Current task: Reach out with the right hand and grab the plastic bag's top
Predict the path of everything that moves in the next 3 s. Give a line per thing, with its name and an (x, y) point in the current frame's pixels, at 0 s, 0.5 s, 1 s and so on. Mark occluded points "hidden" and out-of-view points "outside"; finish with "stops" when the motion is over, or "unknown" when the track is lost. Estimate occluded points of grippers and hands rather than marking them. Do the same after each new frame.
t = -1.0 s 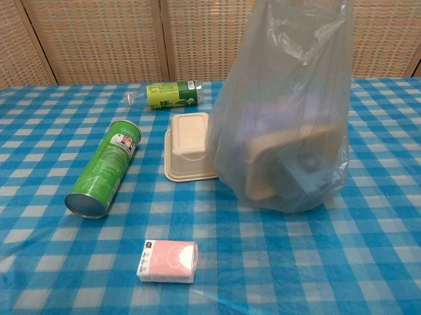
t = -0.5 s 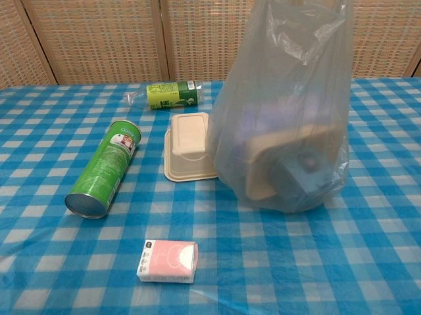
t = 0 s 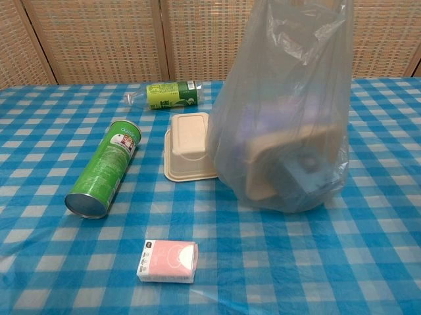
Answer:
translucent plastic bag with items inside: (284, 113) (284, 113) (280, 113) (281, 113) (280, 112) (276, 104) (275, 107)

